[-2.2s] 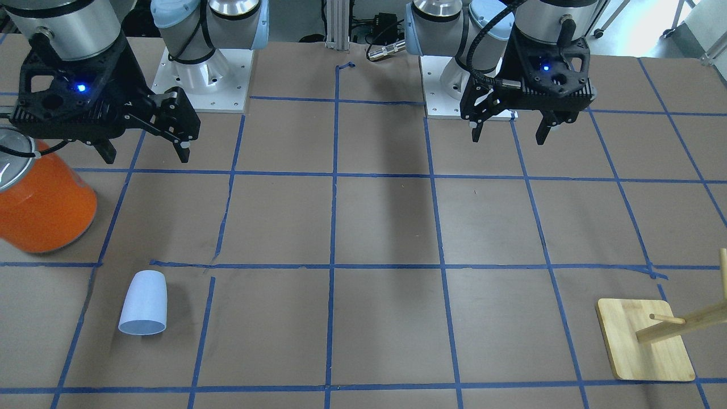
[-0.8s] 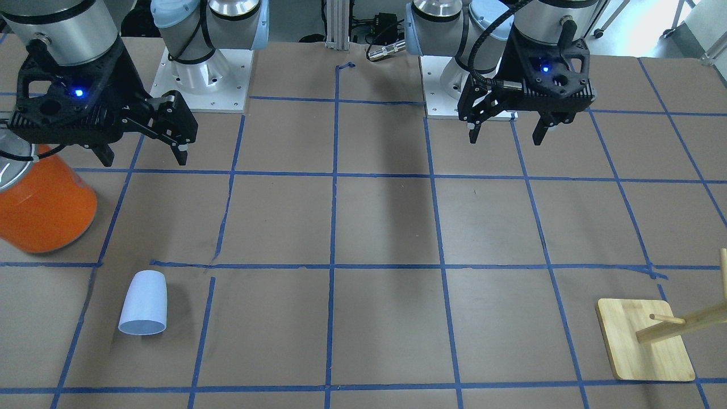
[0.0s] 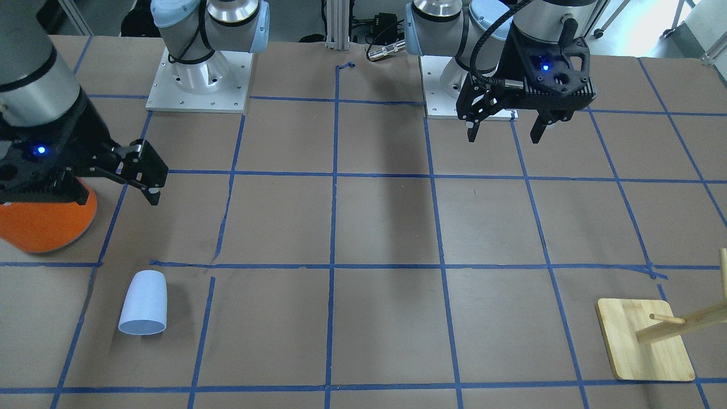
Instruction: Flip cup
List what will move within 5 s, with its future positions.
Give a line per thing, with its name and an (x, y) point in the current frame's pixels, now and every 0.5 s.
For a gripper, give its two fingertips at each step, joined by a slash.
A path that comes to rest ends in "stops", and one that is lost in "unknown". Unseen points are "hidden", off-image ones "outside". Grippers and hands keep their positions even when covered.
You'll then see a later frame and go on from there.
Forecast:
light blue cup: (143, 303) (143, 303) (143, 303) (157, 304) (184, 305) (211, 305) (258, 301) (325, 291) (341, 286) (349, 282) (354, 279)
robot's right gripper: (154, 200)/(88, 199) (160, 278)/(103, 281) (164, 293)/(114, 299) (169, 299)/(122, 307) (167, 305)/(128, 312) (201, 299)/(162, 311) (286, 284)/(253, 308) (336, 276)/(322, 309) (344, 267)/(347, 300) (351, 266)/(357, 297) (354, 262)/(360, 294)

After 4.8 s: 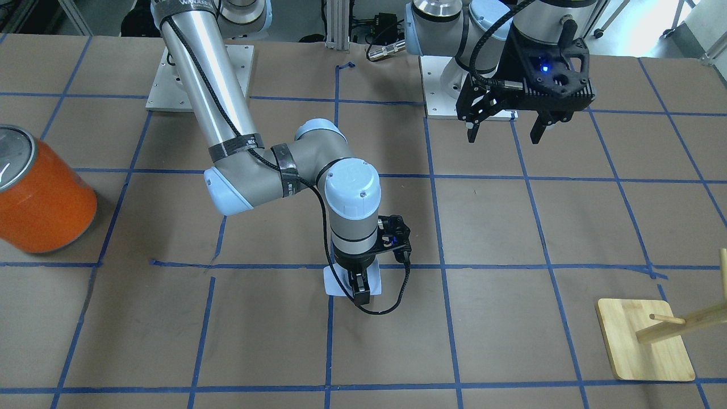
robot's left gripper: (527, 141)/(470, 140) (527, 141)/(470, 140) (527, 141)/(470, 140) (521, 143)/(464, 139) (499, 178)/(448, 171) (455, 233)/(415, 223) (415, 254)/(384, 246) (394, 269)/(369, 262) (379, 273)/(356, 268) (364, 271)/(350, 268) (357, 274)/(354, 273)
robot's right gripper: (354, 264)/(359, 295) (355, 261)/(362, 293) (357, 253)/(364, 291) (338, 209)/(340, 250) (284, 158)/(262, 200) (246, 130)/(192, 158) (243, 126)/(179, 133) (216, 141)/(153, 142) (200, 146)/(137, 144) stops

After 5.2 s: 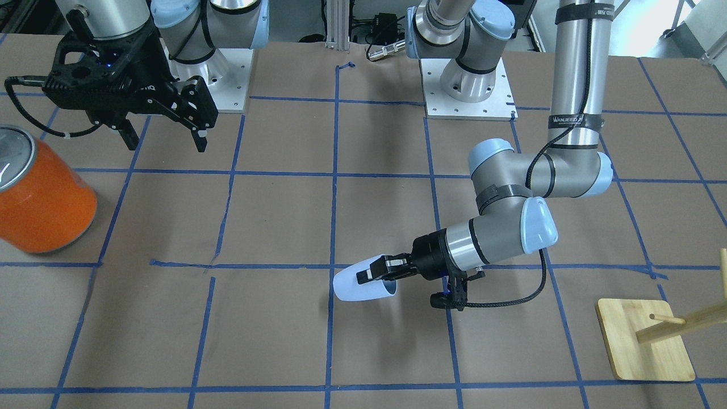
light blue cup: (363, 282) (409, 289) (455, 296) (501, 303) (518, 320) (526, 331) stops
robot's left gripper: (358, 278)/(356, 278) (377, 290)/(374, 291) (429, 299)/(426, 300) (486, 297)/(482, 297) (511, 314)/(507, 313) (509, 325)/(505, 324) (505, 327)/(500, 326) (523, 316)/(487, 308) (527, 263)/(474, 260) (521, 174)/(466, 178) (530, 134)/(472, 137)

